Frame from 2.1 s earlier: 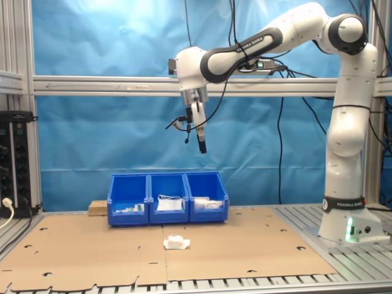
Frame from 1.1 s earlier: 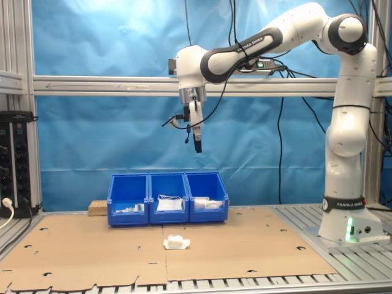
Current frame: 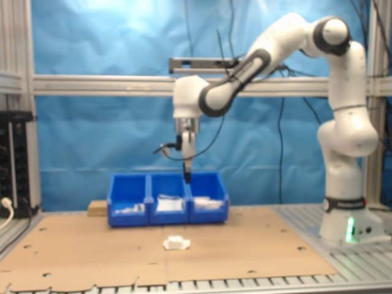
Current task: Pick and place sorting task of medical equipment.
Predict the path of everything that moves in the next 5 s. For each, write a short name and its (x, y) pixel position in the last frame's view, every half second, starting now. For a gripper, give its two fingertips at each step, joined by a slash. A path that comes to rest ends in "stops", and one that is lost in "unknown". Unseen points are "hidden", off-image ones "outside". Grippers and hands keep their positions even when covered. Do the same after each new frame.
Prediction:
gripper: (186, 181)/(188, 185) (189, 195)/(189, 198) (184, 207)/(182, 211) (184, 222)/(182, 228) (178, 231)/(175, 238) (176, 234)/(174, 241) (179, 240)/(177, 247) (179, 242)/(178, 249) (176, 241)/(174, 249) stops

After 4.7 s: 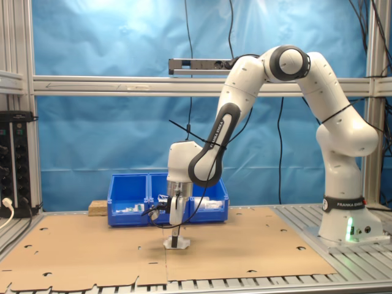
white wrapped gauze roll: (176, 243) (175, 242) (174, 241) (172, 236) (167, 211) (172, 183) (184, 175) (194, 171) (201, 169) (203, 169) (204, 168)
gripper: (176, 241)/(174, 249) (176, 241)/(175, 248) (173, 242)/(173, 243) (171, 239)/(171, 240) (167, 214)/(166, 215) (171, 188)/(171, 188) (183, 177)/(182, 177) (196, 173)/(195, 173) (202, 173)/(201, 173) (204, 172)/(203, 172) (205, 172)/(204, 172)

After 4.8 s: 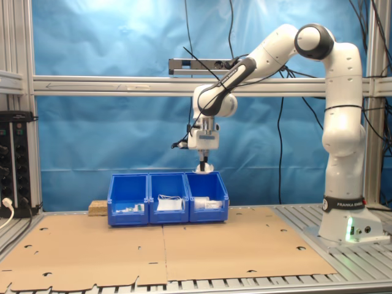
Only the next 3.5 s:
white wrapped gauze roll: (204, 168) (204, 168) (205, 168) (203, 203) stops
gripper: (205, 172)/(204, 172) (206, 172)/(204, 172) (206, 172)/(205, 172) (207, 172)/(203, 172) (209, 170)/(200, 171) (195, 162)/(189, 163) (188, 166)/(186, 168) (190, 169)/(192, 171)

